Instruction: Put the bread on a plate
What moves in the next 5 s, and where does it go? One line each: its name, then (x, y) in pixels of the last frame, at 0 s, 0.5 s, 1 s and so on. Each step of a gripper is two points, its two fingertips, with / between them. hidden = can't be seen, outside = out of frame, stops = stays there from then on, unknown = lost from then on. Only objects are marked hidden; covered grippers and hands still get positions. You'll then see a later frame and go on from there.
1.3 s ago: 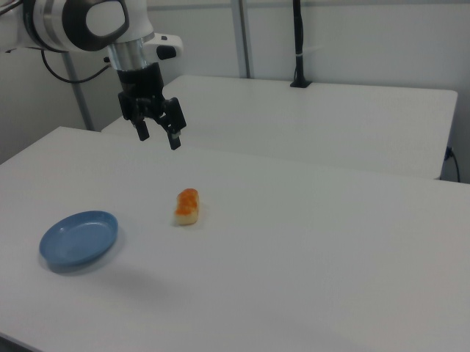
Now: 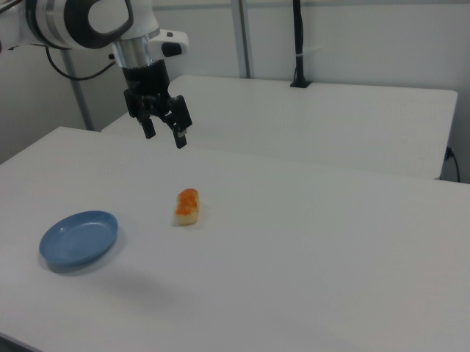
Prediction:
orange-topped bread roll: (187, 207) (187, 207) (187, 207) (187, 207) (185, 205) (177, 197) (170, 190) (154, 190) (115, 212) (78, 232) (76, 234)
gripper: (182, 146)/(154, 138) (185, 149)/(156, 141) (187, 156)/(157, 150) (197, 178)/(168, 174) (196, 195)/(168, 193) (196, 205)/(172, 204) (192, 200)/(181, 200) (158, 179)/(147, 179) (108, 200)/(97, 199) (86, 222)/(69, 221) (95, 210)/(68, 207)

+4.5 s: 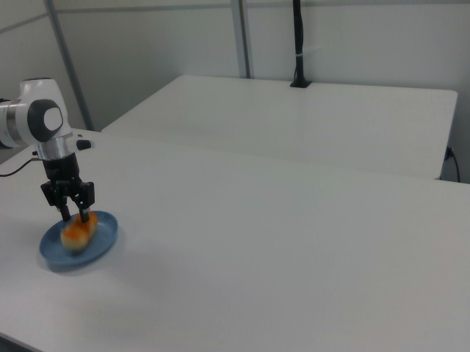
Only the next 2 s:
gripper: (86, 222)/(70, 221) (93, 212)/(67, 210) (150, 166)/(125, 159) (190, 159)/(164, 151) (188, 159)/(163, 151)

